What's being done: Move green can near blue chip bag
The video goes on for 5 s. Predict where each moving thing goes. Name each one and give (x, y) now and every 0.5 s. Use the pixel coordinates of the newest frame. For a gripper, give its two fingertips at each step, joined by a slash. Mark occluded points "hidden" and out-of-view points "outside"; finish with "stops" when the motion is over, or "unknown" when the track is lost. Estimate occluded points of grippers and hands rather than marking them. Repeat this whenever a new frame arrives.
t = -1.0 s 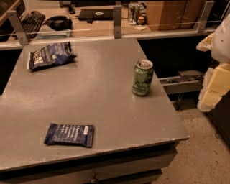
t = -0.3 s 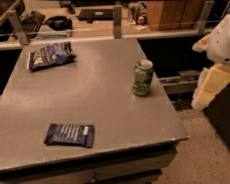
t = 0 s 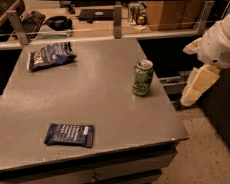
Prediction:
green soda can: (143, 78) (143, 78) (143, 78) (143, 76) (144, 75) (145, 71) (149, 62) (144, 56) (127, 41) (107, 32) (94, 32)
robot gripper: (184, 102)/(184, 50) (167, 96)/(169, 51) (153, 92)/(157, 52) (147, 86)/(153, 54) (141, 79)/(148, 56) (139, 72)/(147, 54) (143, 64)/(151, 45) (138, 58)/(145, 39) (121, 42)/(129, 23) (100, 33)/(107, 15) (88, 32)/(95, 16)

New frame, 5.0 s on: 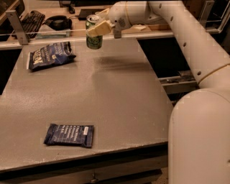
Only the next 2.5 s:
green soda can: (94, 32) (89, 41) (86, 46) (85, 47) (85, 49) (85, 49)
robot gripper: (88, 32)/(95, 16) (83, 41)/(90, 26) (79, 45)/(87, 31) (78, 47)/(87, 31) (75, 52)/(89, 30) (91, 50)/(104, 24)

